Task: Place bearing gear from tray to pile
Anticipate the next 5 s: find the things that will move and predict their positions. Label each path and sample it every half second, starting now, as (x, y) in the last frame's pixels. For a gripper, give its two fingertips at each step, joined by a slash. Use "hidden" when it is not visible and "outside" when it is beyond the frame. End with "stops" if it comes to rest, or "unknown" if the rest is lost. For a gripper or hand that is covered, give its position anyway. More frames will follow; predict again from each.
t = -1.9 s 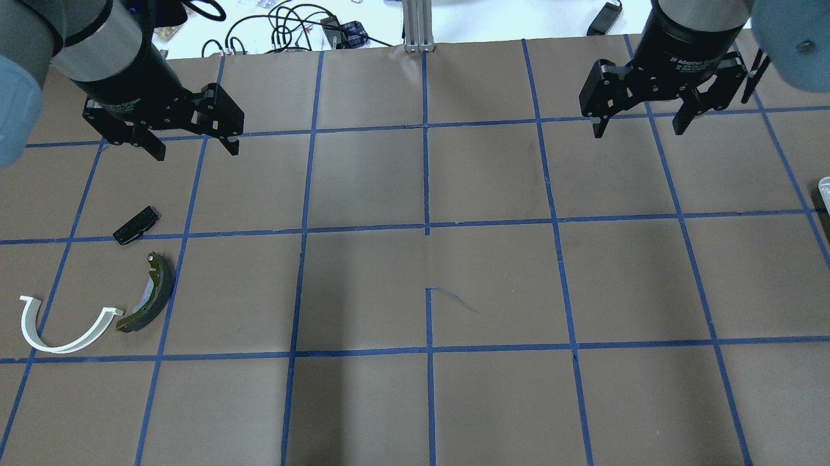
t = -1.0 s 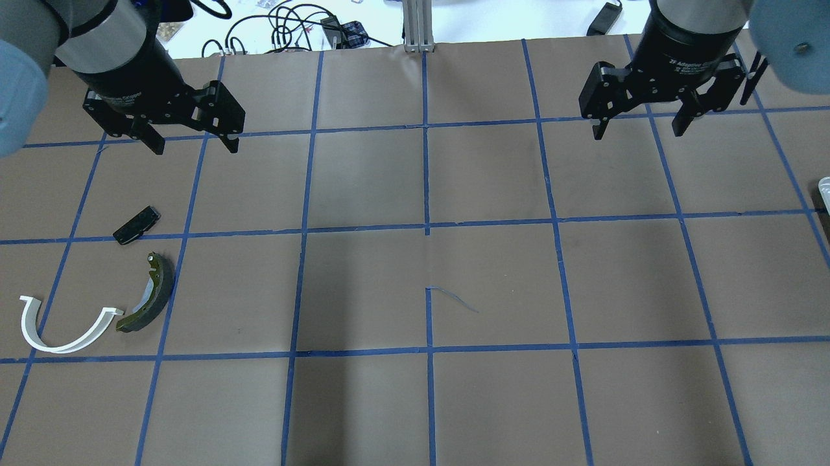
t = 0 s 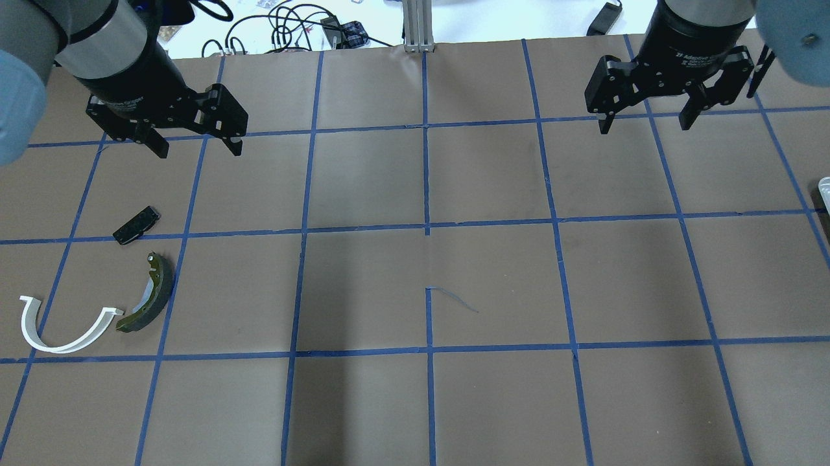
robot's right gripper: (608, 129)/(682, 124) (652, 129)/(722, 115) (771, 152)/(828, 129) outside outside outside outside outside outside outside outside

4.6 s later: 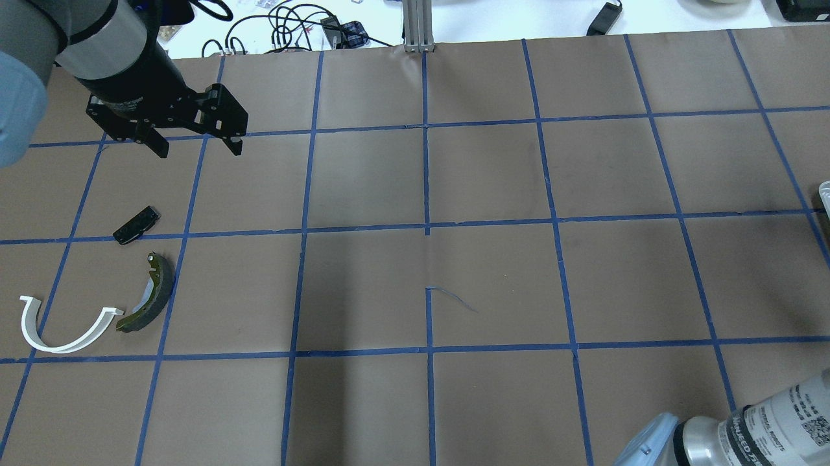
small black bearing gear: hidden hidden hidden (734, 181) (646, 197) (521, 216) (444, 227) (425, 230) (418, 236) stops
robot's left gripper: (173, 152)/(240, 149) (173, 152)/(240, 149) (173, 151)/(240, 149) (173, 152)/(240, 149) (172, 151)/(239, 149) (173, 151)/(240, 149) (173, 151)/(240, 149) (173, 152)/(240, 149) (173, 151)/(239, 149) (183, 138)/(248, 132) (280, 132)/(338, 126)
robot's right gripper: outside outside outside (785, 180)/(792, 170) (661, 194)/(672, 187) (521, 225)/(534, 221) (436, 229)/(448, 227) (421, 236)/(434, 234) (425, 224)/(470, 215) (542, 173)/(593, 161) (721, 160)/(769, 140)

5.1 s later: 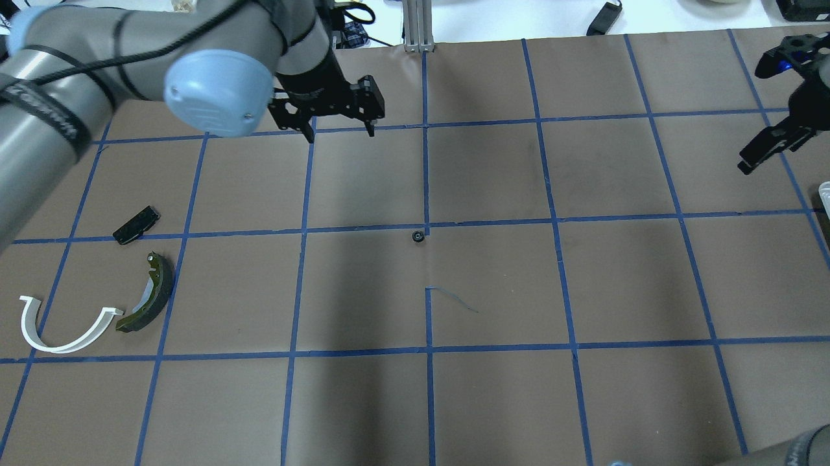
small black bearing gear: (418, 237) (418, 237) (418, 237) (418, 237) (418, 237) (417, 237) (404, 228) (336, 193) (219, 183) (145, 197) (98, 215)
robot's left gripper: (315, 140)/(370, 133) (377, 180)/(426, 176) (390, 213)/(436, 211) (391, 233)/(431, 230) (396, 240)/(428, 237) (402, 241)/(426, 239) (406, 232)/(418, 232) (336, 197)/(348, 197) (208, 183)/(221, 183) (103, 207)/(114, 208) (77, 219)/(88, 221)
robot's right gripper: (753, 165)/(798, 143) outside outside outside outside outside outside outside outside outside outside

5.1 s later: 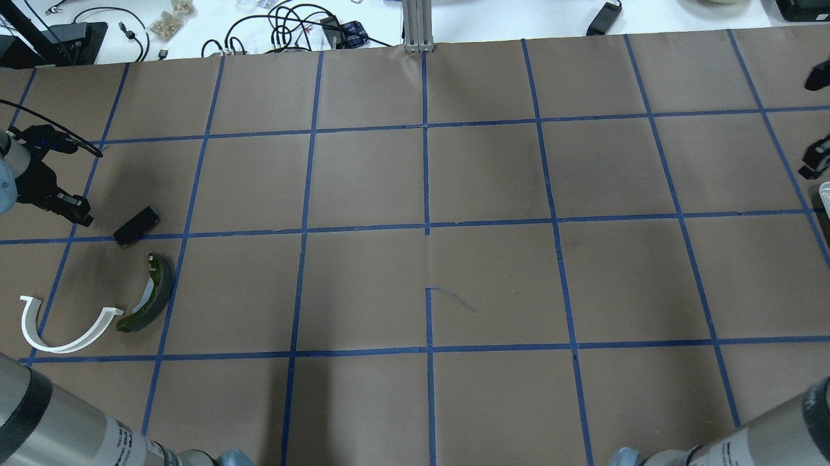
small black bearing gear: (807, 173) (675, 188) (544, 203) (438, 216) (427, 222) stops
robot's left gripper: (79, 221)/(89, 224) (54, 214)/(92, 223) (82, 196)/(124, 203) (142, 187)/(185, 191) (175, 196)/(219, 197) (209, 202)/(254, 200) (283, 200)/(329, 195) (369, 218)/(414, 217) (401, 215)/(443, 214) (403, 220)/(439, 220) (408, 225)/(435, 225)
robot's right gripper: (804, 166)/(815, 160) (653, 153)/(665, 149) (518, 182)/(530, 181) (437, 220)/(449, 220) (428, 215)/(447, 216) (469, 165)/(518, 166) (581, 112)/(643, 108) (582, 106)/(648, 109) (569, 114)/(640, 117) (574, 99)/(645, 99) (572, 96)/(643, 96)

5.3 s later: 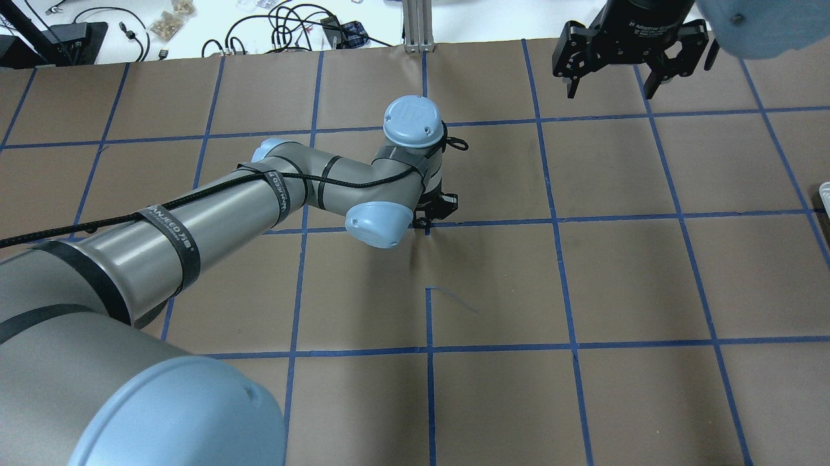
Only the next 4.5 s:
small black bearing gear: (424, 225) (408, 215) (340, 199) (244, 201) (141, 219) (123, 223) (125, 225) stops
robot's left gripper: (413, 224)/(431, 224) (396, 210)/(408, 210) (295, 193)/(306, 194) (173, 210)/(185, 212) (121, 225)/(132, 227) (120, 223)/(130, 225) (111, 222)/(136, 226) (115, 200)/(159, 205) (194, 182)/(248, 181) (162, 165)/(232, 164)

